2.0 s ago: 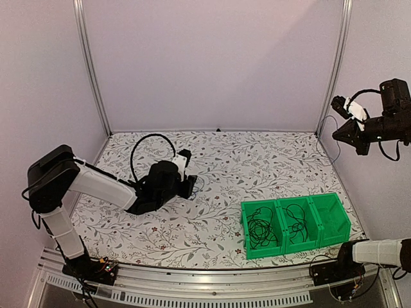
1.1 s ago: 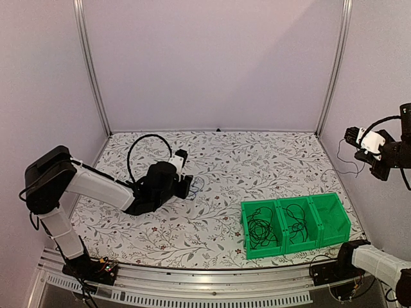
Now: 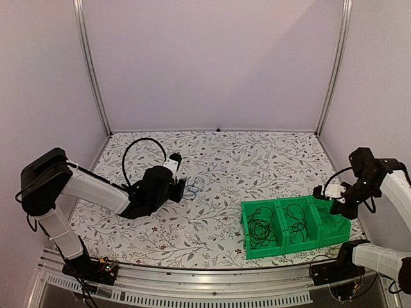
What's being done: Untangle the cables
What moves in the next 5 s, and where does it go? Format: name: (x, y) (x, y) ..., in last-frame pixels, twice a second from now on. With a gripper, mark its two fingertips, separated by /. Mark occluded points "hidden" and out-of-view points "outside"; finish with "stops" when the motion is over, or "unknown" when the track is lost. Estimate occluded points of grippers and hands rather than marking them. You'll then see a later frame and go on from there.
light blue cable: (191, 188) (191, 188) (191, 188) (191, 188) (191, 188) (191, 188) (191, 188) (191, 189) (191, 185) (195, 173) (197, 157)
robot's left gripper: (173, 176)/(185, 181) (172, 177)/(184, 182) (168, 175)/(180, 177) (176, 179)/(184, 179) (172, 188)/(180, 188) (176, 187)/(181, 187) (176, 187)/(181, 187) (176, 187)/(181, 187) (181, 186)/(184, 186) (184, 183)/(184, 183) (158, 184)/(167, 185)
robot's right gripper: (331, 212)/(332, 212) (325, 218)/(325, 217) (330, 200)/(335, 182) (291, 161)/(296, 147) (216, 170)/(220, 161) (195, 187)/(200, 177) (194, 185)/(197, 180) (194, 185)/(195, 185) (192, 179)/(192, 179) (190, 152)/(190, 152) (196, 127)/(196, 127)

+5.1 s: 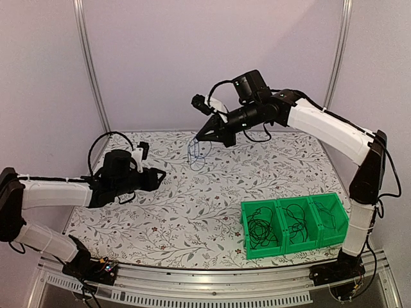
light blue cable: (198, 153) (199, 162) (198, 165) (195, 161) (210, 145) (225, 144) (216, 174) (210, 177) (209, 180) (207, 180) (200, 183)
robot's left gripper: (155, 174)/(166, 175) (176, 161)/(185, 163) (189, 159)/(191, 159) (183, 170)/(183, 170) (180, 172)/(180, 172) (169, 182)/(169, 182) (184, 169)/(193, 172) (186, 188)/(195, 189) (196, 168)/(207, 172) (202, 164)/(202, 164) (189, 167)/(190, 167)
robot's right gripper: (197, 138)/(197, 138) (197, 150)/(197, 149) (195, 154)/(195, 153) (197, 138)/(197, 138) (216, 106)/(216, 106) (240, 79)/(240, 78) (224, 125)/(224, 125) (209, 142)/(209, 142) (204, 143)/(204, 143) (202, 142)/(202, 142) (211, 173)/(215, 161)

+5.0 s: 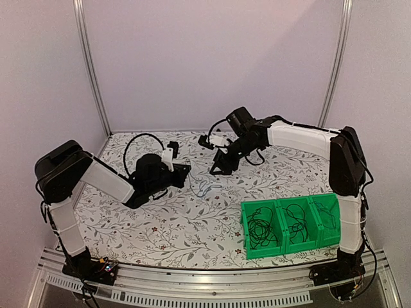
light blue cable: (200, 183) (199, 182) (196, 182) (191, 183) (188, 183) (189, 183) (189, 183) (189, 183) (185, 186) (176, 207) (180, 239)
robot's left gripper: (189, 167)/(190, 167) (188, 168)/(188, 168) (185, 168)/(185, 168) (179, 166)/(180, 166) (178, 169)/(178, 169) (178, 168)/(178, 168) (178, 167)/(178, 167) (177, 167)/(178, 167) (176, 166)/(177, 166) (134, 106)/(135, 106) (123, 93)/(125, 93)
robot's right gripper: (211, 173)/(215, 161) (216, 193)/(219, 181) (210, 192)/(211, 188) (199, 204)/(199, 202) (198, 212)/(199, 209) (210, 179)/(213, 166) (207, 190)/(209, 180) (204, 198)/(204, 190) (198, 209)/(198, 207) (199, 240)/(198, 239) (198, 240)/(197, 240)

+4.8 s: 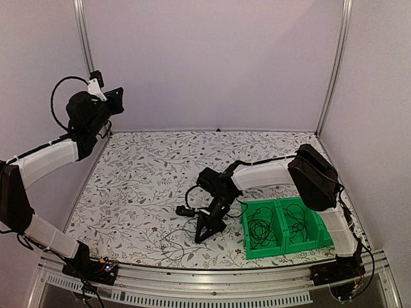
light blue cable: (180, 243) (179, 228) (176, 199) (180, 203) (190, 209) (194, 202) (195, 208) (231, 169) (307, 147) (310, 187) (323, 189)
robot's left gripper: (122, 90)/(122, 90) (143, 141)/(151, 142) (166, 180)/(175, 192) (173, 178)/(183, 190) (180, 177)/(189, 188) (175, 174)/(185, 186) (185, 185)/(194, 198) (186, 185)/(195, 195) (192, 171)/(202, 180) (192, 176)/(202, 185) (192, 183)/(203, 191)
robot's right gripper: (197, 242)/(197, 241) (192, 221)/(191, 221) (192, 195)/(192, 195) (192, 196)/(192, 196) (191, 197)/(191, 196) (195, 192)/(195, 192) (196, 193)/(196, 193) (239, 148)/(238, 147) (310, 133)/(310, 133) (333, 176)/(334, 175) (349, 171)/(350, 171)

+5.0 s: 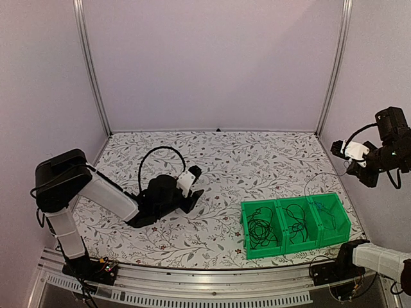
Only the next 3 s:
dark blue cable: (326, 214) (326, 214) (326, 214) (326, 215) (325, 210) (324, 202) (326, 200)
light blue cable: (322, 188) (336, 198) (330, 205) (326, 211) (324, 206) (325, 200) (326, 198)
green three-compartment bin: (295, 225) (295, 225) (295, 225) (295, 225) (293, 221) (294, 216) (296, 214)
robot's right gripper: (348, 171)/(348, 171) (357, 178)/(358, 177) (340, 206)/(340, 205) (322, 220)/(322, 220) (320, 215)/(320, 214) (322, 208)/(322, 207) (325, 199)/(325, 198)

